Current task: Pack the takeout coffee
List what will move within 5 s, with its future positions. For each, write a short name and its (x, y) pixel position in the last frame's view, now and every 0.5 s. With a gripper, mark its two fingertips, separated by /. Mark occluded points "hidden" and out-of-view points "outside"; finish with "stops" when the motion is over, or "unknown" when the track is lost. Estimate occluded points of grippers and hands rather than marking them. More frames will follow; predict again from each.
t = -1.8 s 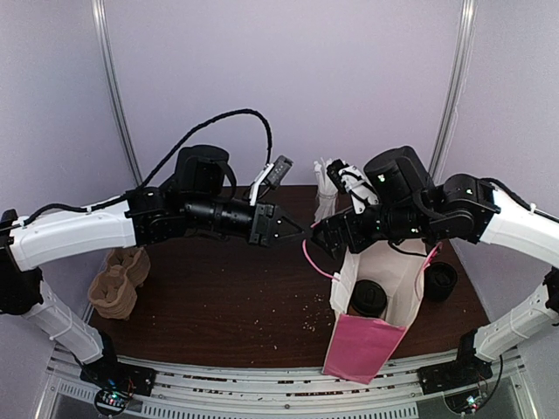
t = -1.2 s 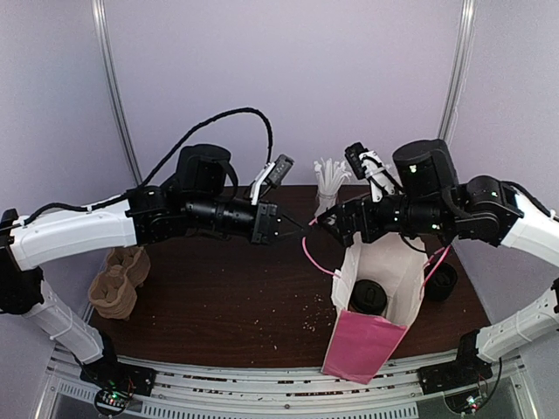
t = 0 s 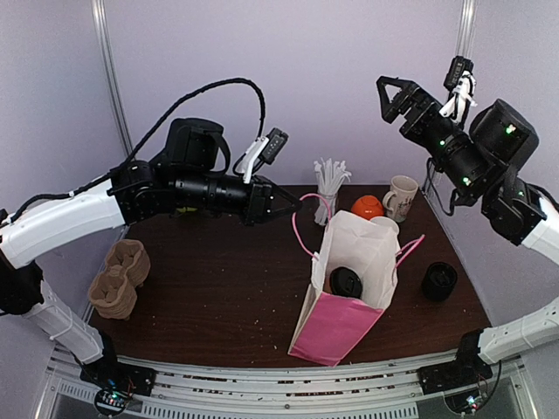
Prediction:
pink and white paper bag: (348, 287) (329, 281) (295, 261) (305, 276) (305, 281) (305, 292) (304, 293) (304, 301) (300, 306) (298, 302) (300, 286)
coffee cup with black lid: (341, 288) (332, 285) (284, 254) (308, 271) (306, 270) (309, 279) (307, 279) (308, 285) (306, 287) (304, 287) (304, 277)
brown pulp cup carrier: hidden hidden hidden (281, 281) (281, 282) (283, 289) (282, 290) (283, 296) (279, 299) (276, 297) (273, 292)
robot's left gripper: (300, 206)/(300, 206) (290, 193)/(290, 193) (287, 185)/(287, 185) (287, 189)/(287, 190) (288, 201)/(288, 202) (285, 210)/(285, 210) (284, 210)/(284, 210) (282, 220)/(282, 221) (280, 225)/(280, 226) (285, 217)/(285, 218) (289, 195)/(289, 196)
robot's right gripper: (379, 80)/(410, 101) (346, 170)/(383, 163) (342, 218)/(372, 204) (342, 231)/(370, 216) (348, 249)/(372, 233) (349, 255)/(367, 243) (348, 259)/(363, 249) (344, 266)/(358, 255) (343, 276)/(358, 259) (353, 258)/(372, 240) (362, 220)/(382, 204)

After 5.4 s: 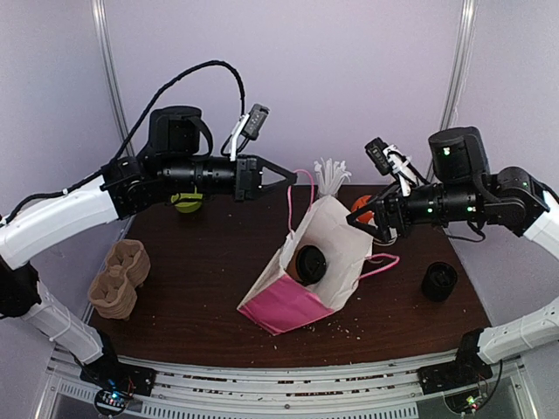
pink and white paper bag: (309, 271) (325, 278) (324, 277) (315, 275) (309, 276) (309, 277) (309, 277) (308, 276) (296, 273) (280, 271) (272, 271)
coffee cup with black lid: (305, 266) (314, 272) (313, 273) (305, 274) (301, 274) (301, 274) (301, 274) (301, 274) (293, 274) (286, 274) (283, 273)
robot's left gripper: (295, 179)/(295, 180) (299, 191)/(299, 191) (282, 202)/(282, 202) (259, 208)/(259, 208) (241, 214)/(242, 215) (234, 213)/(241, 217) (233, 211)/(248, 219) (254, 219)/(256, 220) (240, 212)/(241, 212) (219, 210)/(219, 211) (209, 213)/(209, 213)
robot's right gripper: (347, 220)/(366, 205) (332, 234)/(351, 215) (318, 235)/(338, 217) (311, 200)/(335, 186) (300, 206)/(324, 191) (294, 217)/(320, 199) (290, 225)/(315, 204) (286, 225)/(314, 203) (320, 162)/(358, 149) (356, 165)/(385, 166) (341, 170)/(358, 176)

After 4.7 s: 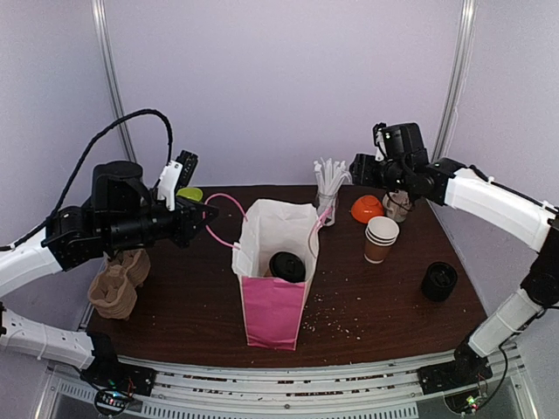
white wrapped straw: (333, 193) (333, 193) (333, 193) (333, 193) (333, 193) (333, 193) (333, 193) (333, 193) (340, 173) (355, 134) (355, 145)
white wrapped straw: (331, 192) (331, 192) (331, 192) (331, 192) (331, 192) (331, 192) (331, 192) (331, 192) (341, 174) (360, 137) (359, 147)
robot's right gripper: (351, 168)/(373, 172) (340, 167)/(355, 173) (343, 168)/(349, 171) (340, 166)/(344, 167) (341, 166)/(341, 166) (339, 146)/(354, 151) (335, 161)/(348, 164) (341, 164)/(342, 164) (351, 133)/(351, 134) (373, 93)/(373, 93) (379, 107)/(379, 107)

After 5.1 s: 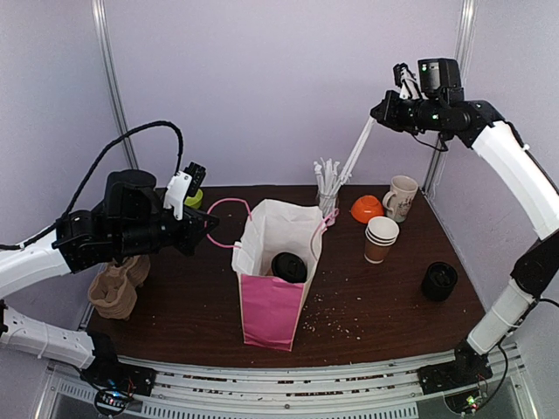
white wrapped straw: (354, 152) (345, 155) (337, 177) (333, 187) (333, 189) (333, 189) (333, 189) (333, 187) (335, 186) (333, 193) (333, 193)
white wrapped straw: (357, 153) (348, 156) (337, 177) (332, 185) (332, 186) (332, 186) (332, 186) (333, 185) (334, 186) (332, 192) (332, 192)
robot's right gripper: (374, 112)/(374, 113) (366, 110)/(366, 111) (349, 141)/(350, 141) (337, 151)/(356, 157) (351, 167)/(364, 171) (342, 176)/(352, 181) (345, 177)/(345, 177) (351, 158)/(351, 158) (349, 158)/(352, 160) (350, 162)/(363, 167) (345, 168)/(354, 175)

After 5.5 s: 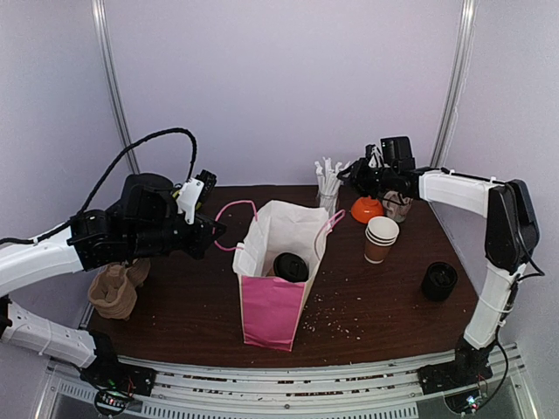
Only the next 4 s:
white wrapped straw: (333, 193) (333, 193) (333, 193) (343, 167) (361, 133) (344, 132) hidden hidden hidden
robot's right gripper: (339, 176)/(345, 182) (339, 176)/(341, 179) (341, 177)/(341, 177) (354, 136)/(354, 136) (382, 85)/(382, 85) (355, 82)/(355, 82) (303, 109)/(303, 109) (264, 209)/(264, 209) (268, 177)/(281, 182)

